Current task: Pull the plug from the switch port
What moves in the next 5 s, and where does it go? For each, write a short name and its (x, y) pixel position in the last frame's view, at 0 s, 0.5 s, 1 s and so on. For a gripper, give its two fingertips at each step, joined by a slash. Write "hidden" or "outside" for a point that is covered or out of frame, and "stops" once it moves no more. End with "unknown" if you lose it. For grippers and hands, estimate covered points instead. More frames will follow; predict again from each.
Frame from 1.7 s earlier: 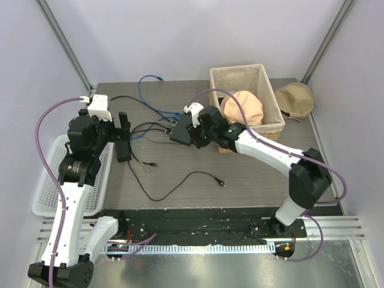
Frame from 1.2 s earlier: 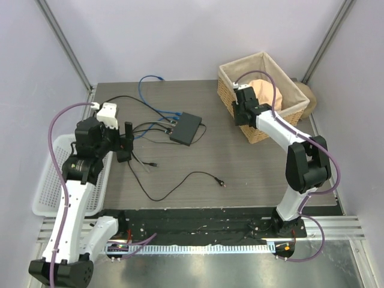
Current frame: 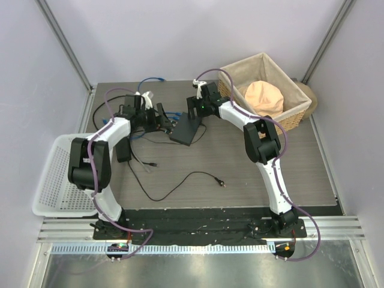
black network switch: (185, 128) (186, 128) (187, 128) (187, 128) (192, 131) (203, 142) (206, 151) stops
blue ethernet cable: (152, 100) (152, 100) (152, 100) (152, 100) (155, 101) (159, 112) (163, 119) stops
blue ethernet cable: (141, 132) (141, 132) (141, 132) (141, 132) (144, 133) (151, 143) (154, 148) stops
black power adapter with cord: (124, 150) (124, 150) (124, 150) (124, 150) (124, 152) (131, 169) (131, 173) stops
long black ethernet cable: (129, 116) (130, 117) (130, 117) (130, 117) (133, 119) (140, 131) (144, 137) stops
grey ethernet cable: (139, 138) (139, 138) (139, 138) (139, 138) (141, 141) (149, 156) (151, 162) stops
short black ethernet cable: (139, 142) (139, 142) (139, 142) (139, 142) (141, 145) (149, 159) (151, 166) stops
robot's left gripper: (160, 129)/(172, 125) (171, 134)/(181, 132) (173, 135)/(184, 134) (170, 136)/(182, 136) (179, 139)/(191, 141) (190, 154)/(202, 157) (191, 161)/(204, 165) (176, 116)/(193, 123) (186, 112)/(199, 116) (191, 117)/(203, 120) (195, 125)/(205, 127)
robot's right gripper: (188, 117)/(200, 114) (187, 118)/(199, 115) (186, 119)/(197, 116) (186, 119)/(197, 116) (189, 118)/(197, 116) (197, 128)/(204, 125) (202, 137)/(210, 134) (206, 117)/(218, 112) (222, 131)/(231, 123) (227, 142)/(233, 135) (226, 144)/(230, 138)

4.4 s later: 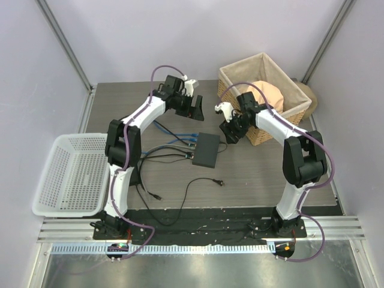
robot's left gripper: (191, 116)/(203, 119) (195, 125)/(205, 127) (195, 131)/(205, 133) (187, 125)/(198, 128) (198, 132)/(198, 132) (201, 138)/(201, 138) (201, 136)/(201, 136) stops
robot's right gripper: (227, 142)/(233, 135) (226, 145)/(230, 138) (218, 148)/(221, 141) (218, 147)/(221, 141) (218, 147)/(221, 141) (218, 145)/(221, 140) (219, 142)/(220, 140) stops

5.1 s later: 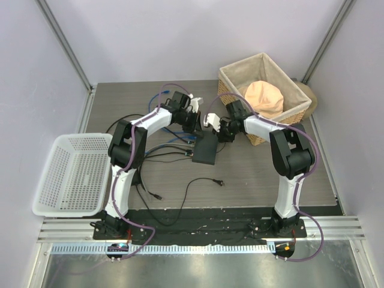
black network switch: (205, 148) (207, 148) (210, 146) (211, 145) (211, 145) (211, 145) stops
black power adapter with cord: (133, 173) (133, 173) (133, 173) (133, 173) (134, 173) (141, 175) (154, 182) stops
grey ethernet cable: (151, 162) (152, 161) (154, 160) (154, 160) (155, 160) (160, 161) (172, 163) stops
short black ethernet cable: (151, 166) (152, 165) (155, 164) (155, 164) (155, 164) (161, 166) (176, 169) stops
robot's left gripper: (203, 136)/(203, 136) (204, 136)/(204, 136) (204, 136)/(204, 136) (204, 136)/(204, 136) (201, 135)/(201, 135) (190, 125)/(190, 125) (189, 128)/(190, 128) (181, 116)/(189, 118) (179, 118)/(187, 119) (178, 115)/(186, 114) (178, 114)/(185, 113)
robot's right gripper: (221, 141)/(221, 141) (223, 140)/(223, 140) (226, 139)/(226, 139) (233, 144)/(233, 144) (240, 157)/(240, 157) (263, 178)/(263, 178) (312, 164)/(316, 161) (261, 124)/(275, 114) (213, 128)/(225, 123) (205, 124)/(216, 121) (197, 131)/(205, 128)

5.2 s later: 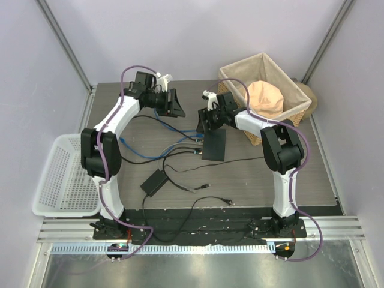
black network switch: (214, 144) (213, 147) (212, 151) stops
blue ethernet cable: (169, 116) (169, 118) (169, 121) (169, 122) (169, 122) (168, 122) (158, 131) stops
robot's left gripper: (177, 116)/(185, 114) (177, 119)/(185, 118) (178, 119)/(186, 118) (187, 124)/(193, 122) (193, 127)/(198, 125) (195, 134)/(199, 132) (201, 136)/(204, 136) stops
robot's right gripper: (197, 131)/(205, 127) (196, 132)/(204, 128) (194, 139)/(201, 134) (212, 129)/(215, 127) (216, 149)/(216, 148) (213, 149)/(213, 149) stops

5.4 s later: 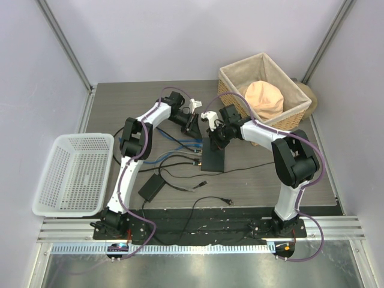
blue ethernet cable: (160, 134) (160, 134) (160, 134) (157, 143) (156, 146) (156, 147) (158, 150) stops
blue ethernet cable: (160, 158) (160, 158) (160, 158) (157, 167) (155, 170) stops
black power adapter with cord: (152, 187) (152, 187) (152, 187) (150, 196) (148, 201) stops
long black ethernet cable: (151, 148) (151, 148) (151, 148) (150, 153) (150, 154) (150, 155) (151, 157) stops
grey ethernet cable: (169, 167) (169, 167) (169, 167) (168, 175) (167, 179) (168, 180) stops
short black ethernet cable: (173, 172) (173, 172) (173, 172) (172, 180) (172, 185) (172, 186) (173, 186) stops
robot's left gripper: (201, 140)/(203, 140) (202, 140)/(202, 140) (202, 140)/(202, 140) (199, 144)/(199, 144) (193, 144)/(197, 144) (192, 147)/(196, 147) (196, 149)/(199, 147) (197, 148)/(202, 146) (200, 148)/(203, 145) (197, 145)/(203, 143) (200, 141)/(205, 140)

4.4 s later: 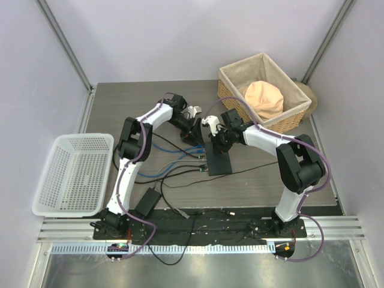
blue ethernet cable: (160, 149) (160, 149) (160, 149) (160, 149) (160, 149) (161, 149) (159, 153) (159, 159) (153, 153) (142, 132) (137, 125)
robot's left gripper: (198, 146)/(203, 144) (199, 140)/(205, 140) (204, 145)/(207, 145) (204, 146)/(206, 146) (203, 146)/(204, 146) (203, 146)/(203, 146) (202, 149)/(202, 149) (198, 151)/(199, 151) (191, 149)/(191, 149) (167, 110)/(167, 110) (162, 96)/(171, 97)

